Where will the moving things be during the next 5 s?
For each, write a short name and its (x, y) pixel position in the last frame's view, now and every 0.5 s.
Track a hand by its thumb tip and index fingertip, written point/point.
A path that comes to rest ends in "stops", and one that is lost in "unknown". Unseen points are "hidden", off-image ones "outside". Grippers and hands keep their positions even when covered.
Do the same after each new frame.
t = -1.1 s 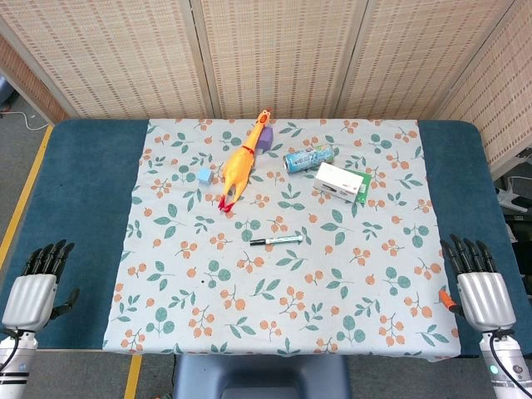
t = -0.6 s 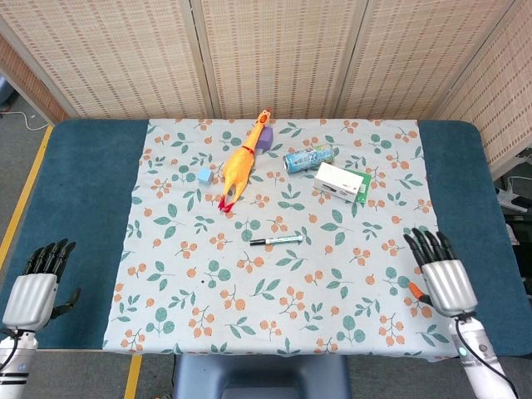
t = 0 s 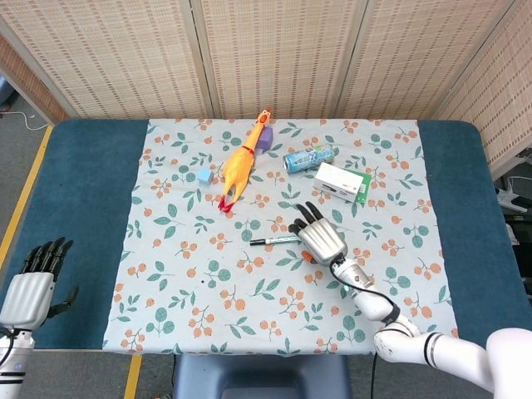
white marker body: (280, 240) (280, 240) (279, 241) (280, 245) (278, 246) (261, 239) (244, 234) (233, 232) (232, 229) (234, 221) (234, 222)
black marker cap: (258, 242) (258, 242) (257, 243) (258, 250) (255, 248) (236, 242) (219, 238) (206, 234) (205, 231) (208, 222) (208, 222)
left hand: (77, 287)/(72, 241) (76, 287)/(70, 241) (74, 286)/(68, 240) (74, 286)/(68, 240) (72, 285)/(65, 240) (80, 270)/(79, 228) (118, 248)/(122, 219) (155, 239)/(158, 214) (165, 238)/(168, 214) (186, 236)/(187, 216) (200, 230)/(201, 212)
right hand: (303, 253)/(290, 228) (290, 248)/(279, 229) (285, 246)/(275, 229) (283, 248)/(274, 231) (281, 249)/(273, 233) (266, 241)/(257, 226) (248, 237)/(239, 222) (235, 235)/(227, 220) (234, 233)/(225, 219) (237, 225)/(229, 210) (237, 226)/(230, 210)

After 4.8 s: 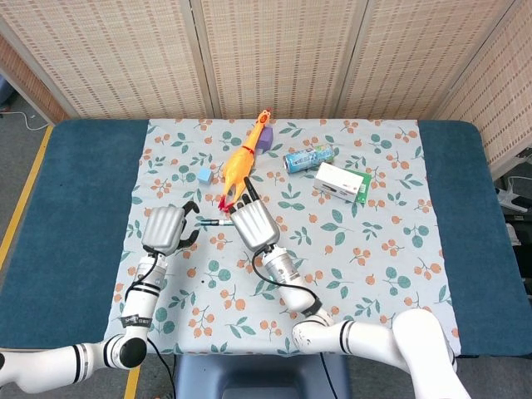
white marker body: (235, 222) (233, 223) (230, 226) (230, 226) (229, 227) (229, 228) (229, 227) (232, 227) (253, 232) (265, 243) (267, 239)
black marker cap: (209, 222) (207, 223) (205, 225) (203, 225) (202, 225) (202, 224) (199, 224) (195, 221) (175, 237) (179, 248) (188, 239)
left hand: (197, 231)/(198, 210) (205, 229)/(205, 215) (209, 228)/(208, 219) (207, 228)/(206, 220) (205, 228)/(204, 221) (205, 227)/(204, 220) (202, 227)/(201, 219) (199, 224)/(198, 217) (178, 240)/(177, 232) (179, 253)/(179, 240) (179, 254)/(181, 219)
right hand: (239, 225)/(231, 210) (235, 226)/(228, 210) (233, 229)/(225, 214) (232, 229)/(225, 214) (232, 230)/(224, 214) (232, 231)/(224, 215) (232, 230)/(224, 214) (235, 229)/(228, 214) (254, 235)/(247, 222) (266, 245)/(258, 230) (264, 243)/(255, 219)

